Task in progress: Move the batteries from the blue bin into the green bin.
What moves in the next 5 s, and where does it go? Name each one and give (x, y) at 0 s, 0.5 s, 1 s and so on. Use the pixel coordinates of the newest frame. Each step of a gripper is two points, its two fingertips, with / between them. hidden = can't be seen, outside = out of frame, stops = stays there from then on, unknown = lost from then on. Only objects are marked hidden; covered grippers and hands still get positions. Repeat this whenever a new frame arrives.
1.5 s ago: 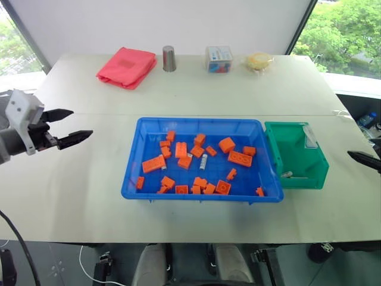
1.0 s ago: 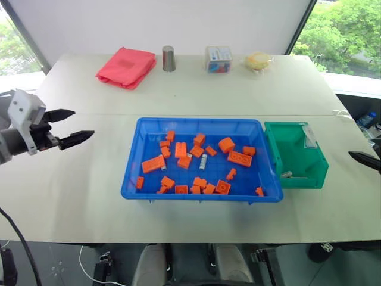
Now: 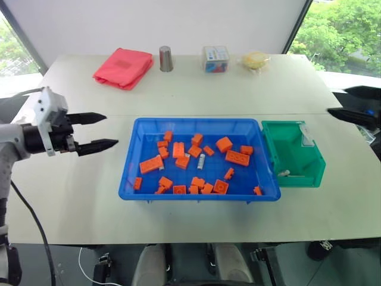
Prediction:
grey battery: (160, 163) (159, 163) (158, 163) (158, 163) (158, 163) (154, 163) (155, 163) (156, 163) (157, 163) (218, 127) (281, 141)
long orange brick: (151, 164) (150, 164) (149, 164) (148, 163) (145, 154) (189, 138) (187, 138) hidden hidden (192, 136) (187, 136)
small orange brick: (164, 152) hidden hidden hidden hidden (158, 153) (158, 153) hidden hidden (171, 150) (167, 151)
left gripper: (107, 117)/(118, 141) (109, 126)/(119, 152) (112, 135)/(120, 164) (113, 139)/(121, 169) (115, 135)/(122, 164) (121, 130)/(127, 159) (123, 134)/(129, 163) (124, 137)/(129, 166) (123, 135)/(129, 164) (133, 133)/(138, 161) (143, 127)/(148, 155)
right gripper: (343, 90)/(326, 110) (268, 116)/(257, 136) (192, 142)/(188, 163) (146, 157)/(146, 176) (141, 150)/(139, 163) (179, 128)/(180, 148) (153, 144)/(152, 169) (154, 151)/(153, 171) (154, 157)/(154, 173) (210, 120)/(205, 135) (280, 131)/(267, 145)

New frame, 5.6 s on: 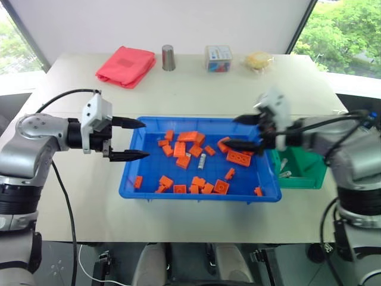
grey battery: (283, 164) hidden hidden hidden hidden hidden hidden hidden (276, 161) hidden hidden
grey battery: (186, 159) (184, 160) (180, 160) (176, 160) (172, 160) (172, 160) (172, 160) (182, 162) (191, 163) (192, 163) (194, 163)
grey battery: (202, 161) hidden hidden hidden hidden hidden (208, 163) (213, 164) (217, 164) hidden hidden
long orange brick: (180, 150) (180, 150) (179, 151) (178, 151) (177, 151) (177, 151) (177, 151) (170, 150) (165, 149) (167, 148) (168, 147)
square orange brick: (183, 161) (180, 165) (175, 167) (171, 168) (166, 169) (166, 169) (166, 169) (162, 170) (159, 171) (161, 170) (163, 170)
small orange brick: (168, 150) (168, 150) (168, 150) (167, 149) (167, 149) (166, 149) (166, 149) (157, 148) (151, 147) (153, 147) (154, 146)
right gripper: (232, 120)/(221, 142) (197, 147)/(191, 167) (185, 157)/(180, 173) (185, 155)/(181, 168) (186, 154)/(181, 163) (179, 148)/(175, 153) (173, 141)/(171, 142) (162, 141)/(160, 143) (157, 142)/(155, 145) (176, 152)/(174, 156) (195, 161)/(192, 167)

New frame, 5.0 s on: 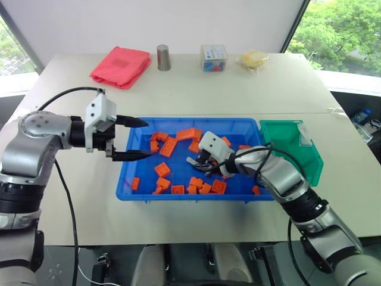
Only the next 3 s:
grey battery: (194, 163) (225, 145) (304, 148) (299, 167) hidden hidden (296, 164)
grey battery: hidden (223, 165) (223, 165) (225, 166) (224, 165) (240, 157) (302, 144)
long orange brick: hidden (241, 159) (241, 159) (243, 160) (242, 160) (246, 166) (246, 168)
left gripper: (149, 125)/(152, 154) (155, 126)/(158, 156) (161, 124)/(163, 153) (162, 124)/(165, 153) (161, 126)/(164, 155) (160, 125)/(163, 154) (163, 119)/(166, 148)
right gripper: (195, 161)/(192, 167) (226, 143)/(221, 148) (291, 142)/(285, 147) (238, 142)/(229, 154) (226, 158)/(216, 174) (239, 154)/(230, 164) (305, 136)/(286, 145)

